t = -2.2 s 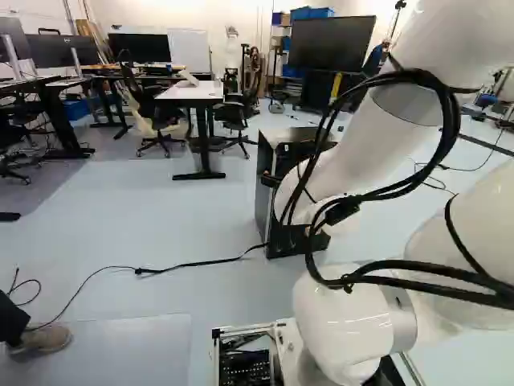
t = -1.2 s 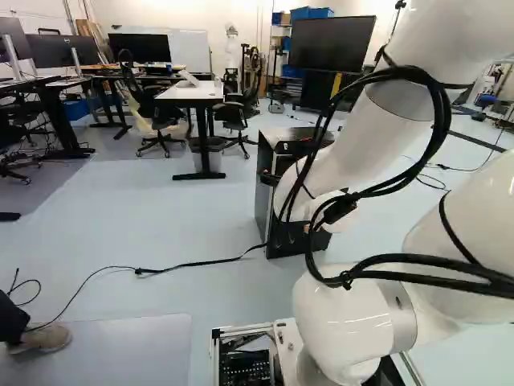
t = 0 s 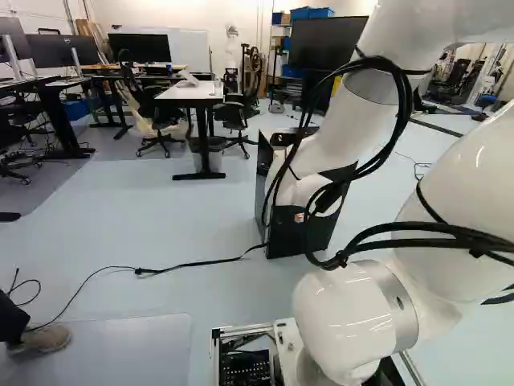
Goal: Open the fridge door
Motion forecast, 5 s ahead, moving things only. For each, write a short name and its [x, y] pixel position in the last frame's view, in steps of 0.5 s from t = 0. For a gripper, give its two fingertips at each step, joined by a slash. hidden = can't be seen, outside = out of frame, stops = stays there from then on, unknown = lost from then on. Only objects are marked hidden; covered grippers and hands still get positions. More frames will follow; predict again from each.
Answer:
gripper: [262, 166]/[308, 169] [258, 164]/[303, 167] [255, 162]/[298, 165] [254, 160]/[294, 164] [253, 158]/[292, 163] [254, 159]/[290, 165] [258, 161]/[291, 168] [262, 162]/[293, 170] [265, 162]/[295, 170] [266, 163]/[295, 172] [265, 164]/[293, 174]

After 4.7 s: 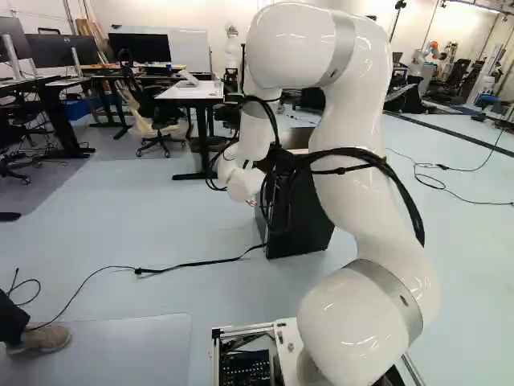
gripper: [266, 163]/[294, 173] [265, 164]/[292, 175] [265, 164]/[292, 175] [266, 163]/[293, 175] [269, 163]/[295, 175] [271, 164]/[297, 177] [272, 164]/[298, 177] [273, 164]/[299, 178] [275, 165]/[301, 180] [278, 168]/[304, 185] [278, 169]/[304, 188]

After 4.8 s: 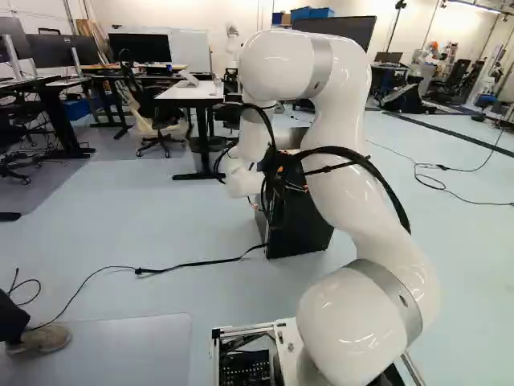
gripper: [280, 169]/[306, 187] [275, 170]/[301, 188] [272, 170]/[297, 187] [271, 168]/[295, 185] [269, 165]/[293, 183] [272, 167]/[296, 184] [275, 171]/[301, 190] [275, 172]/[301, 190] [271, 170]/[297, 188] [268, 168]/[293, 185] [269, 166]/[293, 183]

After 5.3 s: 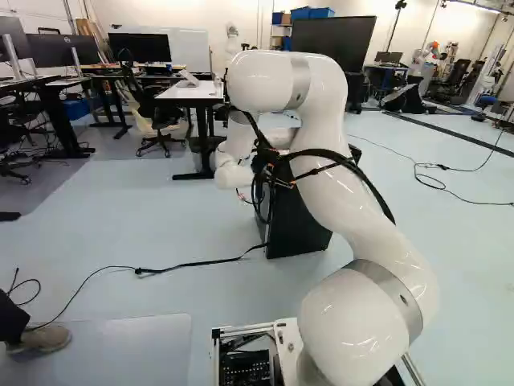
black mini fridge door: [308, 204] [310, 208] [312, 212] [318, 218] [324, 222] [328, 224] [327, 224] [327, 224] [327, 224] [333, 226] [340, 228]
black cable with strap: [147, 271] [148, 271] [149, 271] [150, 271] [152, 272] [153, 272] [153, 272] [153, 272] [153, 272] [155, 273] [157, 275]
gripper: [271, 166]/[294, 183] [277, 172]/[301, 191] [283, 178]/[308, 200] [291, 190]/[317, 217] [297, 197]/[326, 228] [298, 199]/[327, 229] [297, 199]/[325, 229] [289, 196]/[317, 223] [297, 186]/[314, 216] [306, 183]/[321, 213] [316, 182]/[330, 211]

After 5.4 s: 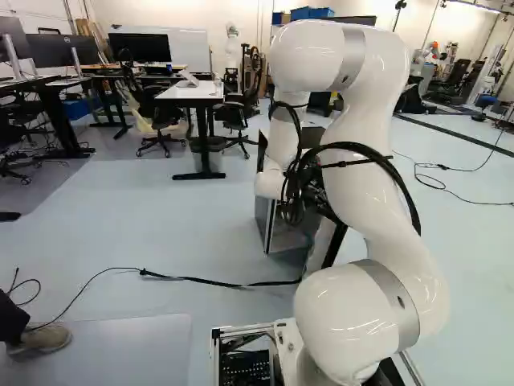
black mini fridge door: [346, 229] [357, 230] [368, 230] [377, 228] [383, 226] stops
black cable with strap: [159, 276] [167, 281] [175, 287] [183, 293] [191, 298] [196, 300] [200, 303] stops
gripper: [324, 181]/[337, 210] [340, 178]/[352, 206] [356, 175]/[367, 203] [372, 173]/[383, 199] [386, 170]/[398, 195] [390, 170]/[402, 195] [394, 170]/[406, 195] [380, 170]/[396, 194] [365, 171]/[386, 194] [348, 171]/[375, 193] [337, 170]/[369, 191]

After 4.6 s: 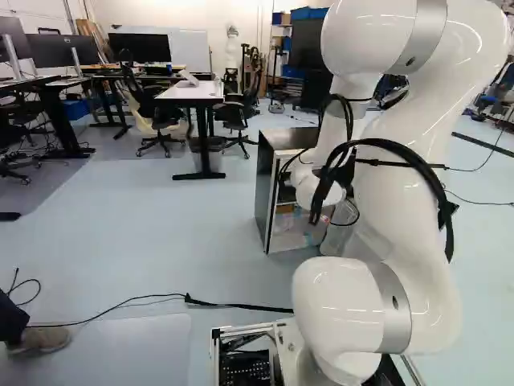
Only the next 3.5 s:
gripper: [345, 171]/[373, 192] [336, 170]/[368, 191] [327, 168]/[365, 189] [314, 166]/[357, 187] [298, 167]/[344, 182] [281, 169]/[330, 178] [273, 172]/[322, 177] [267, 174]/[317, 177]

